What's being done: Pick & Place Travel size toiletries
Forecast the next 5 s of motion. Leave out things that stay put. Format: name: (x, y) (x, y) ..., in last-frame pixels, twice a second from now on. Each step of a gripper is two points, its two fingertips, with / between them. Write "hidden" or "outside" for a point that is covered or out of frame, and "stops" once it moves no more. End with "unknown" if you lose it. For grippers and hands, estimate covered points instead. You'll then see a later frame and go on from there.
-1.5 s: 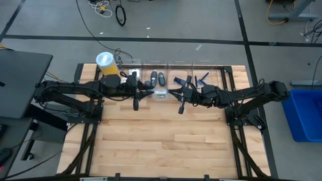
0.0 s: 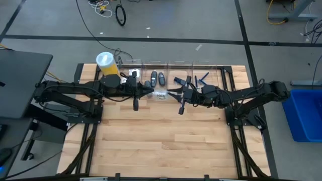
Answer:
small clear plastic bag: (160, 95) (157, 90) (154, 84) (151, 79) (142, 71) (135, 67) (131, 69) (127, 71) (125, 72) (123, 74) (122, 75)
robot's left gripper: (154, 90)/(154, 90) (154, 88)/(154, 89) (150, 81)/(150, 82) (145, 75)/(145, 75) (139, 67)/(139, 67) (132, 63)/(133, 63) (128, 65)/(128, 65) (125, 68)/(125, 68) (124, 67)/(124, 67) (122, 66)/(122, 66) (119, 64)/(124, 67)
robot's right gripper: (167, 92)/(167, 90) (166, 93)/(168, 86) (169, 95)/(171, 86) (170, 95)/(172, 89) (170, 95)/(171, 90) (170, 95)/(171, 91) (171, 98)/(171, 97) stops

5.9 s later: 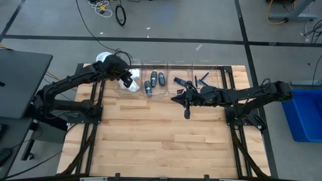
robot's left gripper: (130, 73)/(132, 75) (143, 78)/(143, 78) (147, 82)/(147, 82) (147, 85)/(148, 85) (148, 87)/(148, 87) (147, 86)/(147, 86) (147, 85)/(147, 86) (147, 85)/(147, 86) (148, 88)/(148, 89) (151, 100)/(151, 100) (142, 112)/(142, 112)
robot's right gripper: (171, 99)/(171, 99) (182, 97)/(182, 96) (198, 98)/(198, 98) (199, 106)/(199, 105) (202, 108)/(202, 108) (203, 109)/(203, 109) stops

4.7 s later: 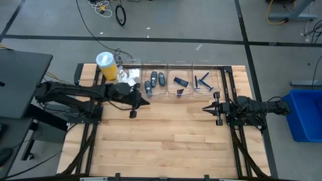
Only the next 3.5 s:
robot's left gripper: (150, 104)/(150, 104) (136, 115)/(136, 115) (130, 117)/(130, 117) (128, 117)/(128, 117) (125, 113)/(125, 113) stops

